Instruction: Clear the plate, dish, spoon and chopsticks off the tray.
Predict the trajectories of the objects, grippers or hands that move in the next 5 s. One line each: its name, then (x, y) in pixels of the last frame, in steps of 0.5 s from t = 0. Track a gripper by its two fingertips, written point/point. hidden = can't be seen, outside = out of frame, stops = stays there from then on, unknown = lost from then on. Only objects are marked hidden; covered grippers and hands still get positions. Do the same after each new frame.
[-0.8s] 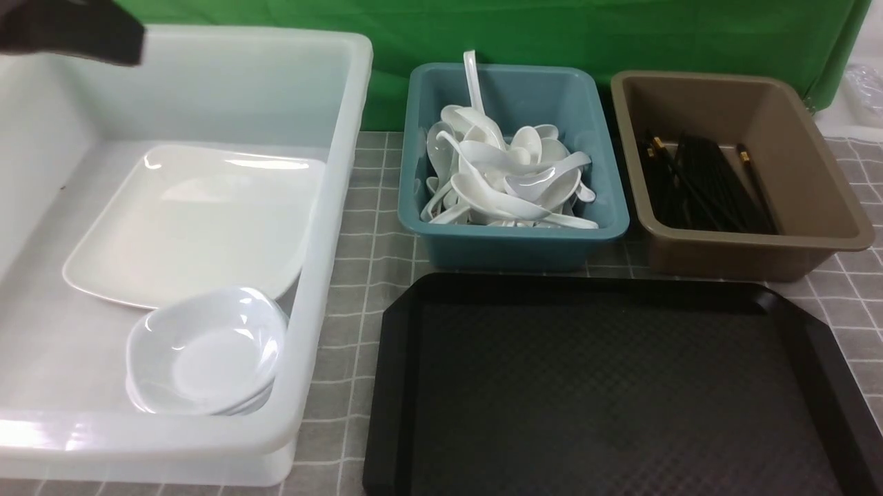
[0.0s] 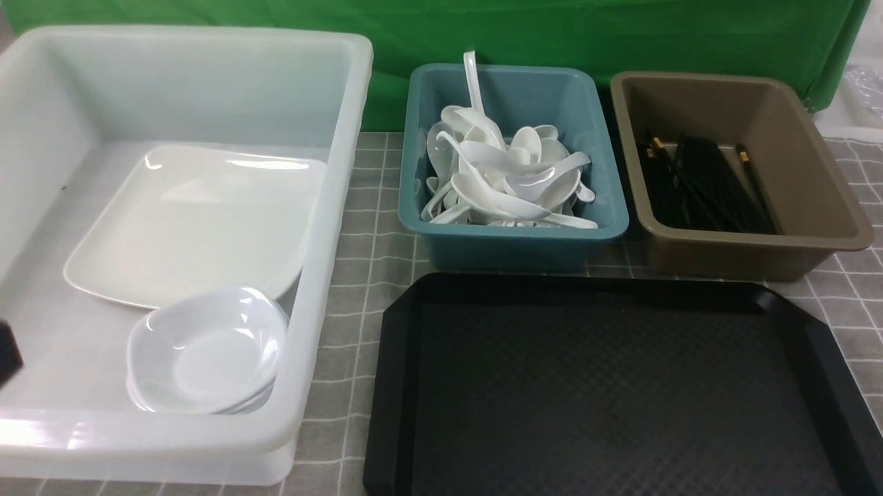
robot's left gripper: outside (27, 403)/(29, 403) (4, 373)/(6, 374) outside outside outside stops

